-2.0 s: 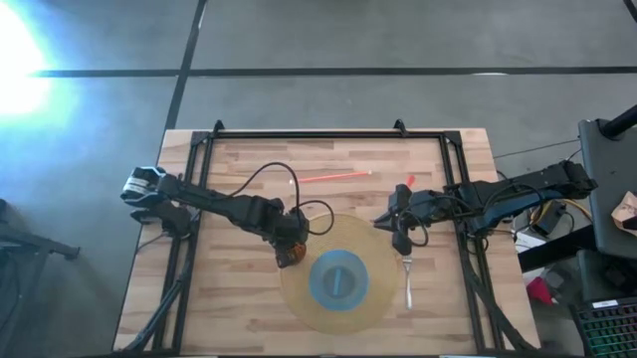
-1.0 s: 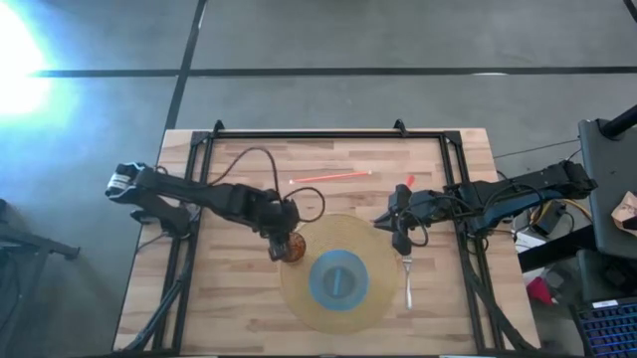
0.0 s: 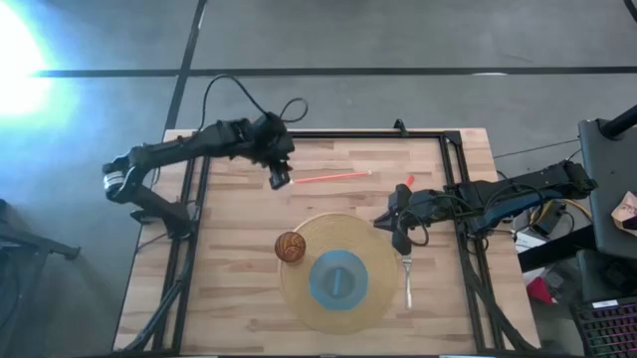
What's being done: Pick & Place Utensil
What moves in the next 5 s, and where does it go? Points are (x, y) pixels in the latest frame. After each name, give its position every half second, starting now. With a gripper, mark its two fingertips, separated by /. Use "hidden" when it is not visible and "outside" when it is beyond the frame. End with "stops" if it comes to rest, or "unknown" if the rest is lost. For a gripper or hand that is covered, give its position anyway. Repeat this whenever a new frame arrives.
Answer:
orange straw: (330, 177) (330, 177) (330, 177) (330, 177) (330, 177) (330, 177) (330, 177) (324, 176) (315, 170) (301, 174) (288, 183)
robot's left gripper: (288, 158)/(291, 167) (292, 167)/(292, 175) (298, 174)/(298, 182) (303, 176)/(304, 184) (304, 175)/(305, 183) (303, 177)/(304, 185) (302, 179)/(302, 180) (297, 178)/(297, 178) (286, 171)/(286, 171) (266, 169)/(266, 169) (250, 174)/(250, 174)

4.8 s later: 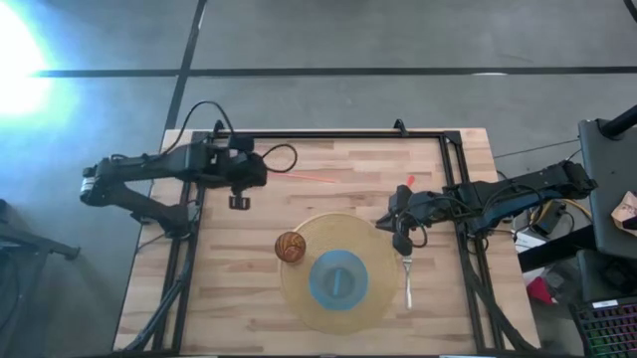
orange straw: (294, 176) (279, 193) (289, 200) (293, 206) (292, 211) (297, 217) (299, 217) (301, 216) (300, 215) (301, 215) (306, 216)
robot's left gripper: (255, 171)/(255, 171) (246, 181)/(246, 181) (253, 190)/(253, 190) (258, 188)/(258, 188) (269, 198)/(269, 198) (279, 203)/(279, 203) (280, 202)/(280, 202) (280, 199)/(280, 199) (280, 199)/(280, 199) (280, 200)/(280, 200) (281, 197)/(279, 206)
robot's right gripper: (376, 227)/(376, 224) (376, 227)/(376, 224) (375, 226)/(376, 224) (371, 225)/(372, 223) (363, 211)/(363, 208) (346, 205)/(346, 197) (326, 226)/(325, 216) (323, 237)/(322, 227) (323, 238)/(323, 233) (323, 235)/(323, 235) (329, 232)/(329, 232)

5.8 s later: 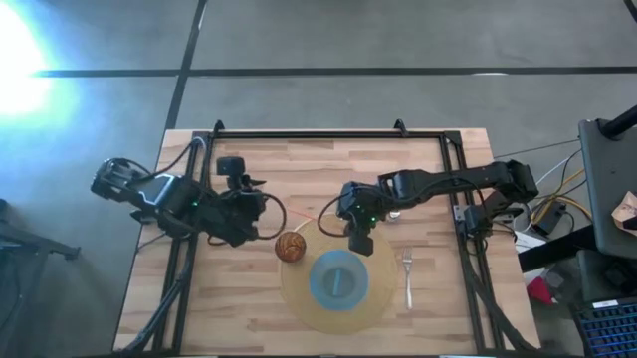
orange straw: (315, 218) (330, 209) (339, 198) (336, 201) (319, 213) (308, 218) (298, 220) stops
robot's left gripper: (264, 181)/(267, 196) (267, 184)/(271, 198) (284, 191)/(287, 206) (298, 201)/(300, 216) (301, 208)/(302, 223) (299, 207)/(300, 222) (299, 211)/(299, 223) (299, 217)/(299, 217) (299, 217)/(299, 218) (300, 217)/(300, 217) (299, 206)/(299, 206)
robot's right gripper: (345, 233)/(345, 232) (357, 223)/(357, 223) (358, 217)/(358, 217) (348, 218)/(348, 218) (329, 229)/(329, 229) (314, 234)/(314, 234) (309, 236)/(309, 236) (309, 236)/(309, 236) (310, 236)/(310, 236) (314, 239)/(314, 229) (342, 233)/(341, 221)

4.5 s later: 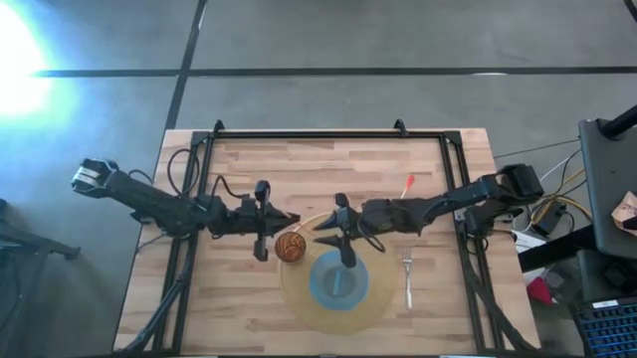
orange straw: (295, 221) (298, 218) (285, 217) (287, 228) (291, 233) (291, 233) (290, 233) (289, 233) (288, 233) (284, 233) (280, 233)
robot's left gripper: (300, 217)/(300, 217) (299, 206)/(299, 206) (290, 205)/(290, 205) (293, 215)/(293, 215) (296, 220)/(296, 220) (296, 220)/(296, 220) (295, 219)/(295, 219) (294, 218)/(295, 220) (293, 215)/(296, 223) (286, 215)/(289, 222) (277, 220)/(280, 227)
robot's right gripper: (314, 239)/(314, 229) (342, 233)/(341, 221) (347, 232)/(346, 221) (346, 231)/(345, 220) (347, 231)/(346, 215) (351, 235)/(350, 221) (358, 237)/(357, 222) (372, 235)/(372, 221) (382, 233)/(382, 220) stops

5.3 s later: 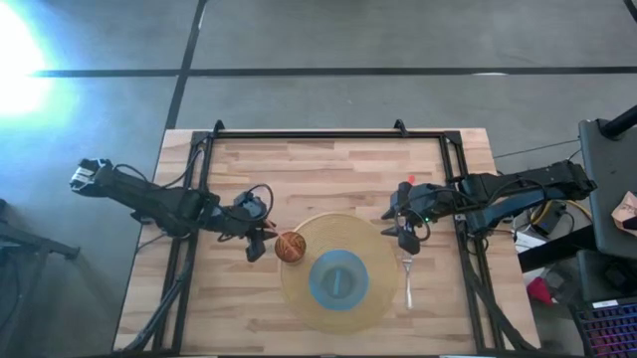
robot's left gripper: (275, 226)/(277, 234) (266, 233)/(268, 240) (256, 230)/(259, 238) (246, 223)/(248, 229) (246, 196)/(247, 203) (297, 200)/(297, 209) (313, 218)/(313, 226) (309, 230)/(308, 238) (307, 238)/(305, 245) stops
robot's right gripper: (381, 233)/(382, 220) (381, 233)/(382, 220) (382, 233)/(383, 220) (383, 233)/(384, 220) (383, 232)/(386, 221) (395, 224)/(402, 215) (407, 239)/(414, 230) (415, 251)/(423, 242) (406, 253)/(415, 246) (405, 252)/(414, 245) (401, 255)/(408, 248)

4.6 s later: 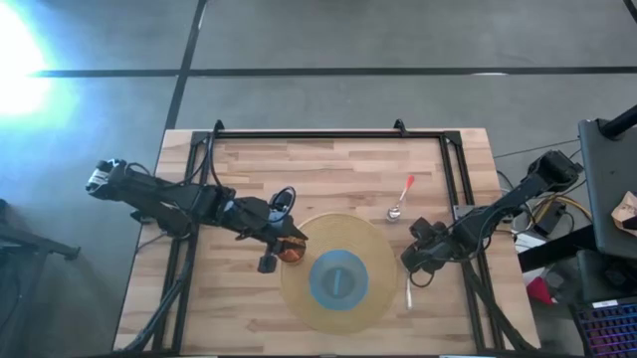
metal fork: (408, 278) (407, 278) (406, 278) (408, 278) (403, 274) (392, 266) (384, 256) (379, 250) (376, 248) (373, 245) (370, 243)
robot's left gripper: (307, 239)/(305, 246) (307, 239)/(305, 246) (307, 239)/(306, 246) (307, 239)/(306, 246) (309, 239)/(307, 246) (318, 235)/(315, 251) (335, 241)/(333, 257) (347, 244)/(344, 260) (356, 244)/(354, 260) (360, 246)/(358, 262) (359, 250)/(358, 258)
robot's right gripper: (404, 253)/(412, 246) (400, 256)/(406, 249) (402, 254)/(404, 252) (401, 256)/(401, 256) (390, 251)/(390, 251) (380, 247)/(380, 247) (377, 234)/(377, 234) (381, 227)/(381, 227) stops

